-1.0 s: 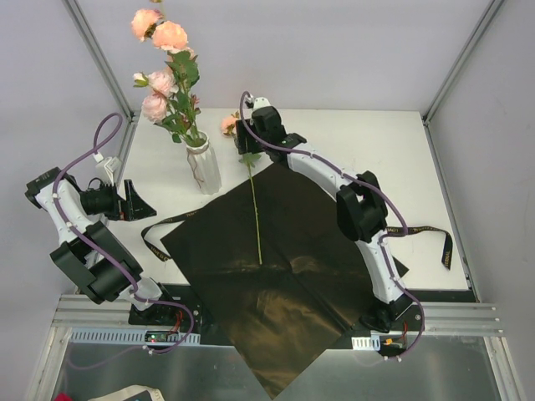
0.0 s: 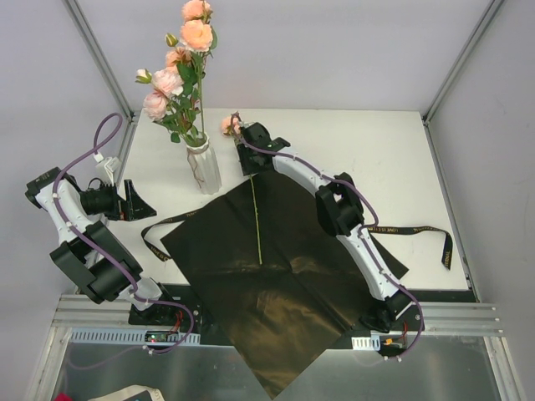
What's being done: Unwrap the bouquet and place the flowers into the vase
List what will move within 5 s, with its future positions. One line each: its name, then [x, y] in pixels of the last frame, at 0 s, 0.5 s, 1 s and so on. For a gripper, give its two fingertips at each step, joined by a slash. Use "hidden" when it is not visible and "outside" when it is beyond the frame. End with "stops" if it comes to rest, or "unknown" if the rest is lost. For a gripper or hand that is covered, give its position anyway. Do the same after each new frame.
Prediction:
peach rose stem with leaves: [250, 177] [256, 142] [263, 99] [243, 71] [209, 60] [192, 53] [196, 47] [200, 42] [198, 51] [171, 79] [160, 91]
robot's left gripper: [138, 210]/[155, 211] [137, 211]/[155, 212] [138, 210]/[156, 212] [138, 206]/[156, 209] [137, 206]/[156, 209] [138, 207]/[156, 209] [138, 207]/[155, 209] [137, 207]/[155, 210] [136, 207]/[154, 210] [137, 204]/[156, 207] [137, 197]/[157, 198]
robot's right gripper: [246, 173]/[256, 170] [254, 174]/[254, 174] [263, 125]/[264, 125] [204, 66]/[204, 66] [183, 63]/[183, 63] [186, 56]/[186, 56] [194, 43]/[194, 43] [199, 39]/[199, 39] [193, 52]/[193, 52] [177, 99]/[192, 88] [237, 155]/[265, 140]

